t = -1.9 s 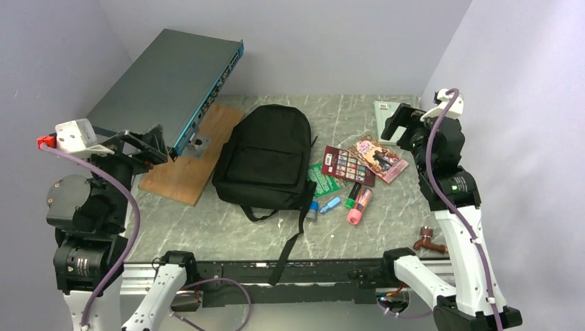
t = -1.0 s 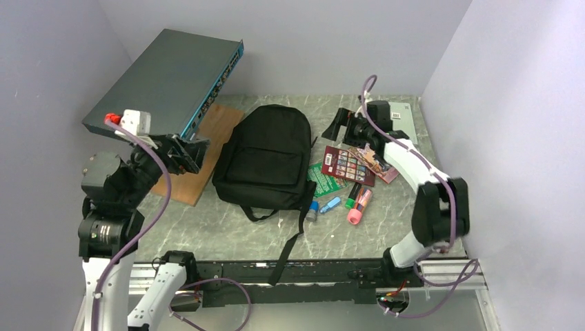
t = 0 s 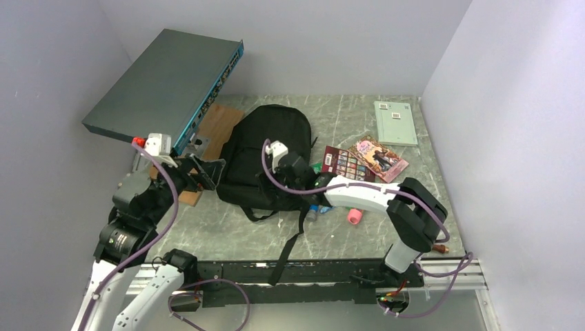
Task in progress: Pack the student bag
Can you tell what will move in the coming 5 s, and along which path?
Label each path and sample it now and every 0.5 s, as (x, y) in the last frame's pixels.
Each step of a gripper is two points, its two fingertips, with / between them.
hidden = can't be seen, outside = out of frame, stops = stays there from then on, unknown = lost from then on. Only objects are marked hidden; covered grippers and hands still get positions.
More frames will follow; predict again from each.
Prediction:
black backpack: (265, 159) (271, 169) (273, 173) (274, 175) (275, 177) (275, 177) (275, 178) (274, 178) (273, 179) stops
gray stick with blue cap: (313, 210) hidden hidden hidden (329, 215) stops
left gripper: (225, 162)/(215, 188) (231, 184)/(223, 199) (239, 195)/(230, 206) (243, 203)/(234, 211) (243, 207)/(235, 215) (243, 208)/(235, 217) (242, 208)/(234, 217) (241, 208)/(233, 217) (239, 204)/(233, 212) (237, 199)/(232, 206) (233, 201)/(229, 207)
right gripper: (261, 178)/(270, 200) (276, 203)/(281, 222) (277, 191)/(281, 213) (270, 181)/(272, 203) (253, 176)/(253, 192) (251, 172)/(249, 185) (254, 169)/(252, 184) (258, 166)/(256, 181) (264, 167)/(263, 180) (269, 168)/(270, 179) (259, 172)/(264, 182)

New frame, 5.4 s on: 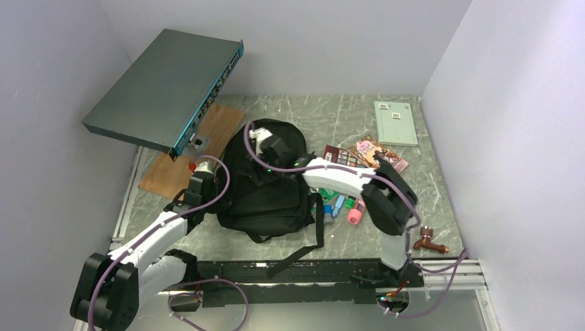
black backpack: (267, 181) (267, 181) (271, 184) (274, 189) (272, 191) (269, 193) (265, 194) (263, 194) (268, 193) (261, 193) (249, 196)
left gripper: (230, 202)/(227, 208) (230, 202)/(227, 208) (233, 199)/(229, 205) (234, 197)/(230, 203) (232, 198)/(228, 204) (229, 198)/(225, 204) (232, 194)/(225, 201) (243, 189)/(231, 198) (246, 188)/(235, 198) (248, 186)/(238, 196) (252, 184)/(232, 194)
right gripper: (250, 175)/(259, 185) (237, 188)/(244, 196) (255, 185)/(262, 192) (283, 181)/(291, 189) (295, 191)/(302, 199) (304, 196)/(310, 205) (298, 191)/(305, 200) (278, 186)/(286, 194) (277, 182)/(285, 189) (272, 177)/(278, 184) (268, 174)/(271, 183)

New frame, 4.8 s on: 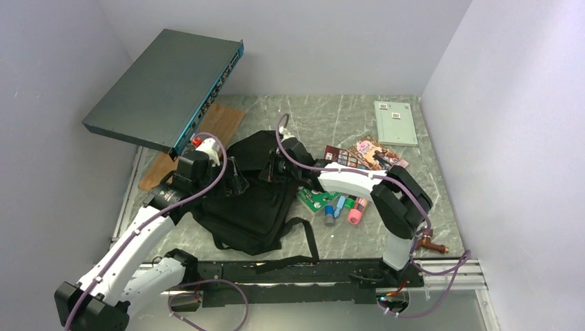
left gripper: (248, 184)/(238, 194) (257, 185)/(225, 194) (257, 177)/(228, 188) (249, 182)/(233, 189) (244, 188)/(235, 193) (243, 190)/(235, 196) (243, 190)/(235, 196) (252, 186)/(232, 193) (248, 191)/(224, 207) (251, 190)/(231, 203) (250, 194)/(234, 201)
right gripper: (266, 173)/(270, 181) (271, 176)/(273, 185) (274, 177)/(276, 186) (275, 178)/(277, 188) (270, 170)/(275, 181) (266, 171)/(273, 181) (265, 181)/(273, 189) (267, 183)/(272, 193) (267, 189)/(273, 200) (264, 191)/(272, 202) (264, 194)/(273, 206)

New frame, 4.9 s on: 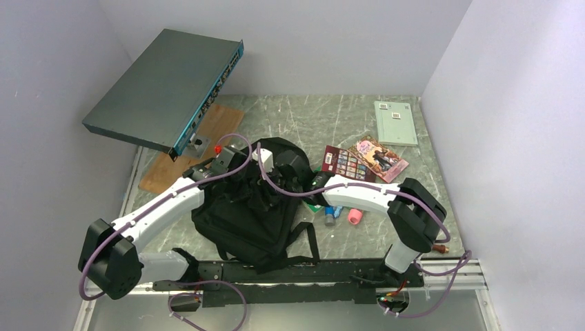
gray stick with blue cap: (329, 215) (329, 215) (329, 215) hidden hidden hidden (322, 196) (298, 181) hidden (265, 188) (268, 191)
left gripper: (250, 194)/(233, 201) (247, 196)/(239, 199) (250, 193)/(244, 196) (254, 190)/(248, 193) stops
right gripper: (261, 196)/(270, 207) (286, 179)/(296, 201) (317, 217)/(335, 221) (325, 223)/(340, 225) (324, 223)/(337, 226) (324, 220)/(335, 222) (319, 203)/(329, 204) (281, 187)/(292, 184) (261, 187)/(274, 183) (273, 190)/(290, 189) (308, 191)/(322, 194)

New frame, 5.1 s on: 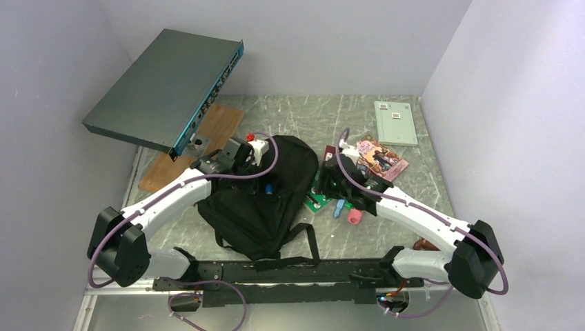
light blue pen: (339, 207) (339, 207) (339, 207) hidden hidden hidden (317, 188) (285, 181) (262, 178) (262, 185) (262, 187)
right gripper: (315, 191)/(329, 196) (331, 210)/(345, 216) (330, 211)/(344, 216) (331, 210)/(342, 215) (332, 208)/(342, 212) (332, 206)/(341, 209) (315, 195)/(323, 196) (284, 187)/(292, 186) (260, 182)/(270, 181) (260, 187)/(276, 189) (292, 185)/(308, 188)

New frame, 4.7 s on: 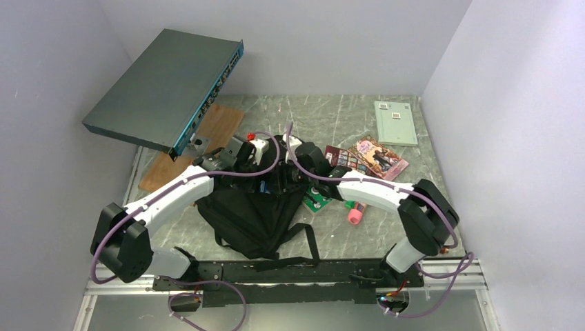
pink-capped pencil tube: (359, 207) (359, 207) (359, 207) (360, 208) (361, 208) (360, 207) (360, 206) (343, 179) (290, 165) (268, 176) (263, 187)
right gripper: (261, 189)/(279, 189) (320, 182)/(335, 187) (345, 195)/(361, 205) (348, 200)/(364, 209) (350, 202)/(367, 212) (353, 197)/(369, 205) (356, 192)/(370, 199) (343, 163)/(353, 175) (289, 152)/(299, 165) (271, 166)/(280, 178) (263, 177)/(274, 185)

